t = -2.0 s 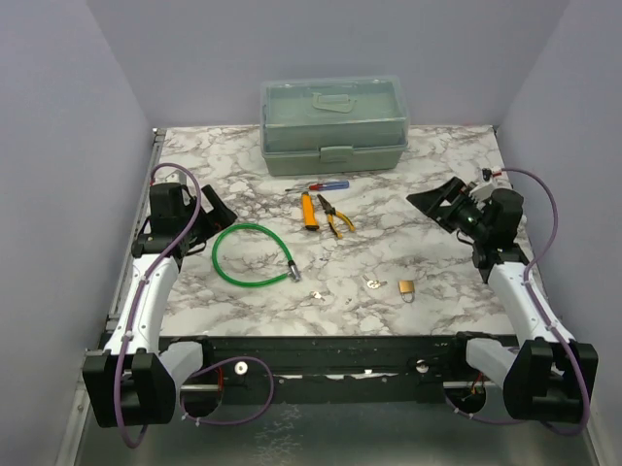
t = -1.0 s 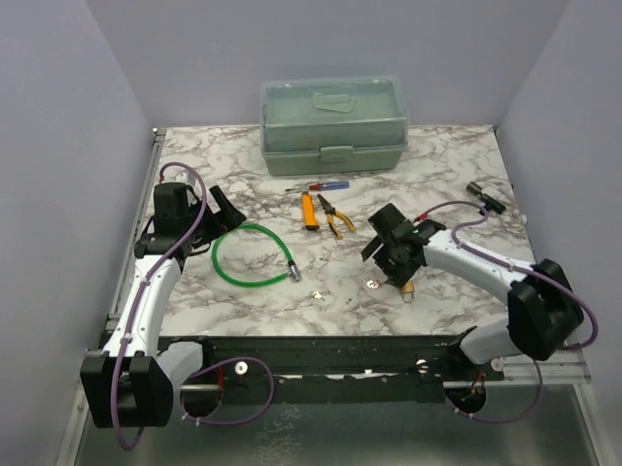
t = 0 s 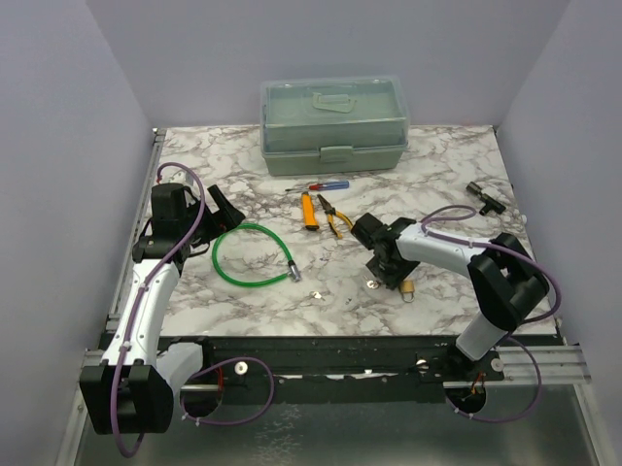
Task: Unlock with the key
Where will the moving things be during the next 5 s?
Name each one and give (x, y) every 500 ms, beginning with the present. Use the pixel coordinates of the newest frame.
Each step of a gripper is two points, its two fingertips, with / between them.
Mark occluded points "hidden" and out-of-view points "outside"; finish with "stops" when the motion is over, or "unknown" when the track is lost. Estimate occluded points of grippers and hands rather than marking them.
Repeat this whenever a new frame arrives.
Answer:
silver keys on ring: (374, 283) (373, 283) (372, 282) (377, 262) (363, 230) (354, 226) (353, 230) stops
robot's left gripper: (218, 228)/(243, 215) (218, 227)/(243, 214) (218, 227)/(243, 214) (241, 222)/(263, 215) (293, 232)/(310, 233) (336, 241)/(345, 245) (344, 234)/(350, 236) (346, 233)/(353, 236) (348, 228)/(357, 231) (354, 231)/(354, 231) (348, 229)/(348, 229)
robot's right gripper: (380, 274)/(391, 285) (383, 275)/(388, 279) (386, 276)/(386, 276) (383, 249)/(383, 249) (364, 217)/(364, 217) (353, 213)/(353, 213) (352, 216)/(353, 216) (353, 217)/(353, 217) (353, 218)/(353, 218) (353, 218)/(353, 218) (350, 220)/(364, 217)

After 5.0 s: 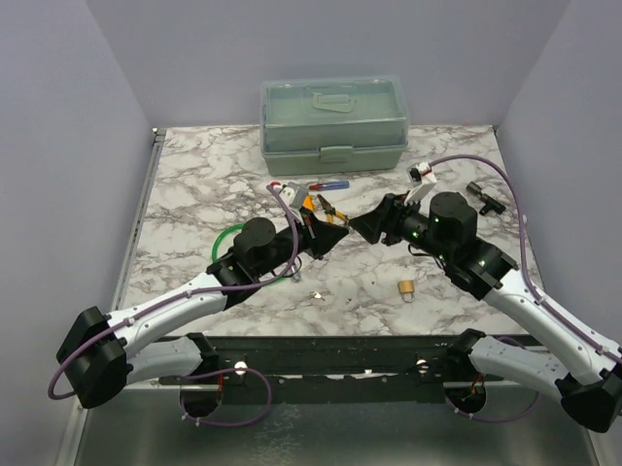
silver keys on ring: (349, 228) (351, 243) (348, 245) (347, 247) (347, 251) (342, 264) (343, 272) (342, 284) (342, 284) (342, 278) (339, 269)
robot's left gripper: (347, 230)/(347, 230) (349, 245)/(349, 245) (347, 247)/(347, 247) (347, 249)/(347, 249) (346, 251)/(347, 253) (340, 247)/(346, 261) (333, 245)/(340, 261) (344, 257)/(347, 263) (345, 259)/(347, 264) (345, 262)/(345, 263) (342, 256)/(342, 256)
robot's right gripper: (350, 221)/(364, 218) (353, 229)/(357, 223) (349, 244)/(350, 239) (344, 242)/(345, 241) (344, 247)/(344, 247) (345, 251)/(345, 251) (343, 266)/(343, 266) (342, 273)/(342, 273) (341, 273)/(341, 273) (341, 271)/(341, 271) (340, 272)/(340, 261)

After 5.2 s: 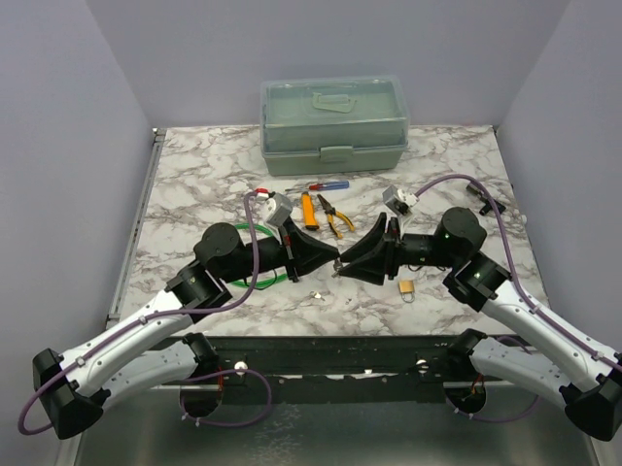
silver keys on ring: (337, 266) (336, 267) (334, 264) (335, 262) (346, 251) (361, 257) (366, 260) (365, 261) (357, 265) (338, 275) (325, 278)
green cable lock: (254, 255) (254, 255) (254, 255) (254, 255) (254, 255) (254, 255) (254, 255) (254, 254) (260, 247) (269, 239) (274, 237)
robot's left gripper: (339, 252)/(339, 252) (337, 247)/(337, 247) (336, 244)/(336, 244) (332, 239)/(336, 245) (296, 244)/(323, 251) (272, 251)/(301, 247) (279, 261)/(303, 256) (290, 263)/(296, 262) (294, 261)/(295, 260) (301, 244)/(302, 244) (308, 240)/(308, 240)
robot's right gripper: (340, 271)/(340, 257) (337, 264)/(337, 253) (335, 259)/(335, 254) (336, 253)/(336, 253) (347, 242)/(347, 242) (366, 252)/(366, 252) (369, 255)/(369, 255) (369, 255)/(369, 255) (361, 260)/(361, 260) (339, 272)/(339, 272) (325, 272)/(325, 272)

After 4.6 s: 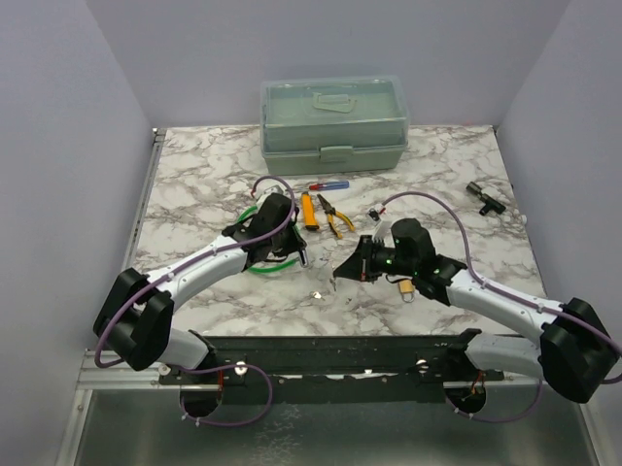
silver keys on ring: (332, 278) (322, 278) (319, 282) (318, 281) (317, 280) (317, 279) (317, 278) (317, 278) (317, 278) (316, 275) (315, 271)
robot's right gripper: (335, 272)/(335, 272) (323, 273)/(323, 273) (321, 278)/(321, 278) (319, 276)/(319, 276) (318, 274)/(318, 274) (318, 274)/(318, 274) (318, 273)/(318, 273) (319, 271)/(319, 271) stops

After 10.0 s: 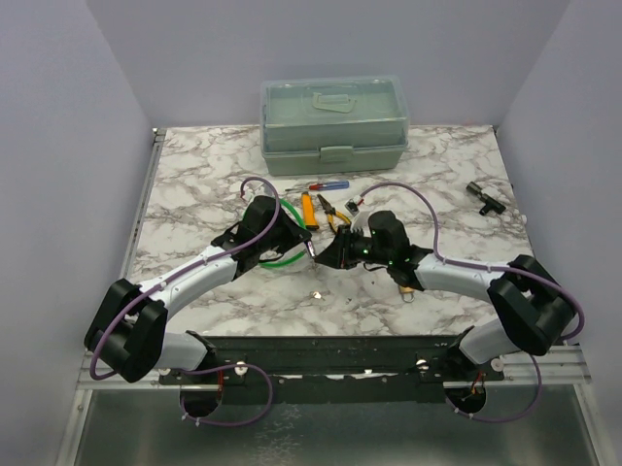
green cable lock: (276, 232) (275, 233) (275, 231) (276, 226) (274, 217) (268, 210) (269, 213) (272, 214) (272, 217) (272, 223) (276, 232)
robot's left gripper: (309, 235)/(309, 235) (309, 235)/(309, 235) (306, 235)/(306, 235) (301, 228)/(301, 228) (296, 226)/(296, 226) (288, 221)/(288, 221) (288, 222)/(288, 222) (293, 223)/(293, 223) (297, 223)/(297, 223) (291, 224)/(292, 224) (292, 234)/(298, 232)
robot's right gripper: (315, 259)/(318, 258) (316, 260)/(316, 260) (313, 259)/(313, 259) (311, 253)/(311, 253) (308, 251)/(308, 251) (303, 245)/(303, 245) (303, 247)/(303, 247) (308, 246)/(308, 246) stops

